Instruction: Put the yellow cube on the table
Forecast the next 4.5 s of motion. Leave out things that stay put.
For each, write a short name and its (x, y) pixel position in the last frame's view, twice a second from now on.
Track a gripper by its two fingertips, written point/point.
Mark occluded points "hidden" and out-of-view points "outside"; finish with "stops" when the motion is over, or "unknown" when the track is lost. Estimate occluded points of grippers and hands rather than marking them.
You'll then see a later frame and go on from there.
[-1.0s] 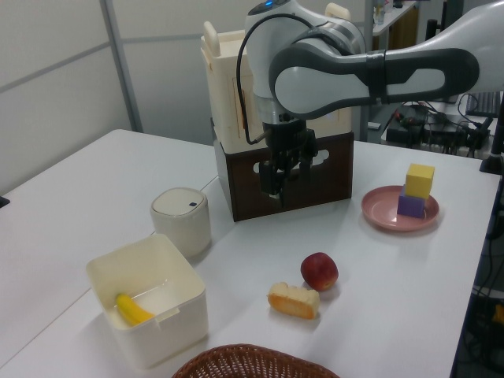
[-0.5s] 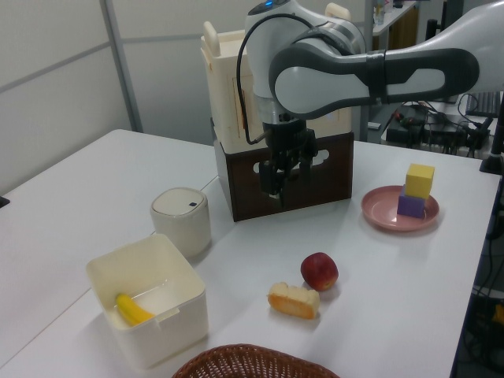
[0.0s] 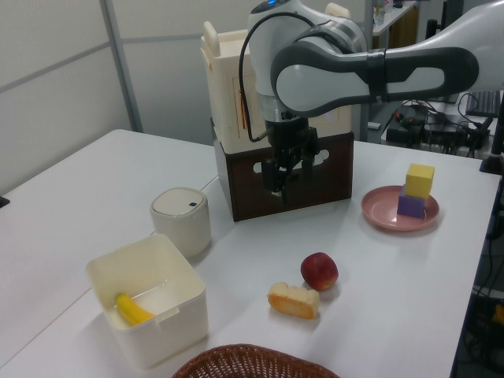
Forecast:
yellow cube: (420, 181) (420, 181) (420, 181) (420, 181) (420, 181) (415, 179) (378, 181) (318, 213) (287, 250) (271, 269)
gripper: (308, 179)/(283, 202) (307, 181)/(286, 205) (344, 158)/(328, 179) (415, 137)/(411, 155) (433, 155)/(429, 172) (427, 175)/(425, 188) (388, 171)/(385, 182) (313, 209)/(304, 222) (286, 201)/(266, 223) (304, 179)/(281, 203)

